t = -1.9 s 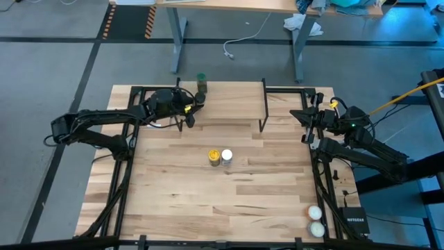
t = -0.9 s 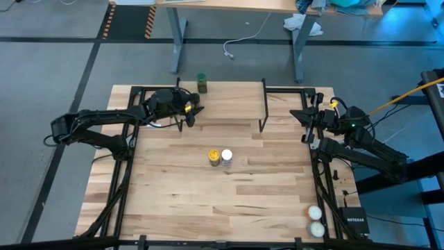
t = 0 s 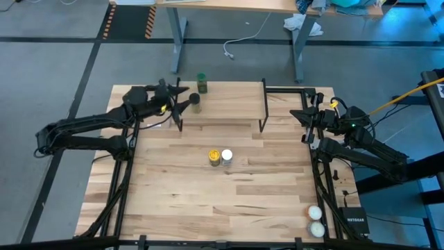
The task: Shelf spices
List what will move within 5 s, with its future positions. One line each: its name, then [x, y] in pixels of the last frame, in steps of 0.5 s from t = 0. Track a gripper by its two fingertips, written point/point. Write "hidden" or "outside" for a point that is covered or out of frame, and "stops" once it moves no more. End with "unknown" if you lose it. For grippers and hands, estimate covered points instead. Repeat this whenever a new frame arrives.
black-lidded spice jar: [196, 103] [196, 103] [194, 100] [190, 91] [188, 86] stops
robot's left gripper: [190, 88]/[194, 99] [200, 107]/[200, 108] [199, 103]/[199, 103] [192, 95]/[192, 96] [189, 91]/[189, 91] [187, 87]/[187, 87] [190, 91]/[190, 91] [199, 104]/[199, 105] [211, 132]/[211, 144] [213, 146]/[211, 159] [215, 148]/[213, 161]

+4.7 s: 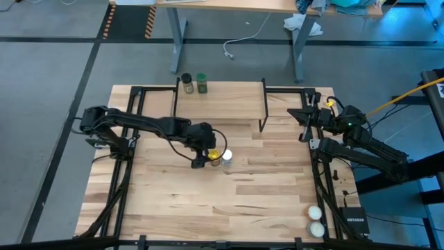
yellow-lidded spice jar: [214, 158] [214, 158] [214, 158] [214, 151] [211, 117] [213, 92] [221, 87] [221, 84] [221, 86] [221, 89] [220, 89]
robot's left gripper: [213, 147]/[211, 160] [216, 148]/[214, 161] [217, 152]/[215, 161] [215, 145]/[213, 155] [216, 111]/[214, 122] [215, 87]/[215, 97] [221, 80]/[222, 90] [220, 77]/[221, 87] [220, 79]/[222, 88] stops

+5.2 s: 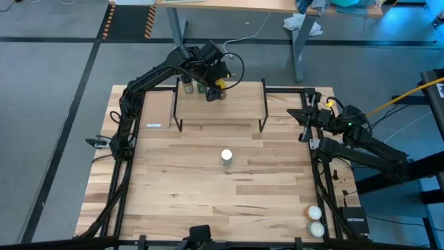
robot's left gripper: [220, 82]/[221, 91] [219, 82]/[221, 93] [224, 74]/[226, 86] [229, 95]/[229, 106] [222, 107]/[222, 107] [223, 100]/[223, 100] [220, 105]/[220, 105] [220, 96]/[220, 96] [224, 93]/[224, 93] [224, 91]/[224, 91] [230, 102]/[230, 102]

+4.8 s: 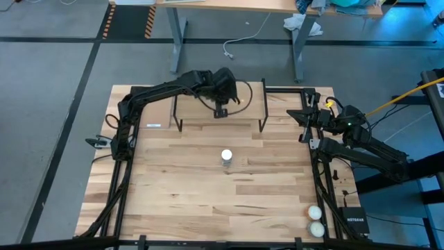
robot's left gripper: [228, 99]/[228, 99] [220, 95]/[220, 95] [195, 111]/[195, 111] [195, 123]/[195, 123] [193, 134]/[193, 134] [192, 135]/[192, 135] stops
robot's right gripper: [287, 111]/[287, 111] [287, 112]/[287, 111] [278, 115]/[278, 114] [253, 121]/[253, 121] [220, 138]/[220, 130] [221, 151]/[226, 137] [220, 160]/[226, 148] [224, 159]/[229, 148] [223, 162]/[228, 151] [221, 162]/[225, 153] [220, 163]/[224, 155]

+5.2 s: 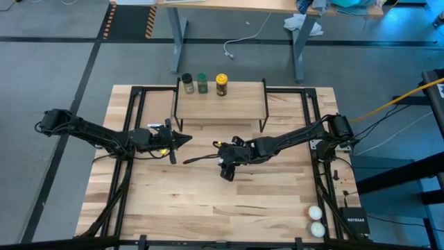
white-lidded spice jar: [224, 159] [219, 150] [219, 124] [244, 95] [277, 63] [292, 44] [292, 32] [284, 32] [265, 50] [252, 63] [249, 71]
robot's right gripper: [219, 164]/[222, 156] [212, 159]/[214, 150] [213, 132]/[215, 120] [233, 105]/[236, 91] [273, 71]/[280, 57] [302, 41]/[313, 28] [317, 18]/[329, 5] [280, 30]/[286, 19] [259, 51]/[263, 43] [249, 64]/[252, 56] [245, 69]/[250, 62]

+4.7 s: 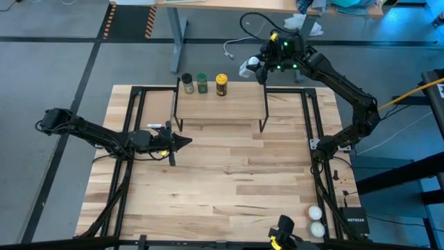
white-lidded spice jar: [249, 67] [249, 73] [247, 79] [245, 85] [246, 86] [246, 87] [246, 87] hidden hidden hidden hidden
robot's right gripper: [246, 66]/[250, 59] [247, 72]/[251, 65] [239, 79]/[243, 73] [240, 83]/[244, 77] [241, 85]/[245, 78] [239, 82]/[244, 74] [235, 77]/[240, 69] [230, 78]/[233, 72] [239, 92]/[239, 92] [245, 95]/[245, 95] [245, 92]/[245, 92]

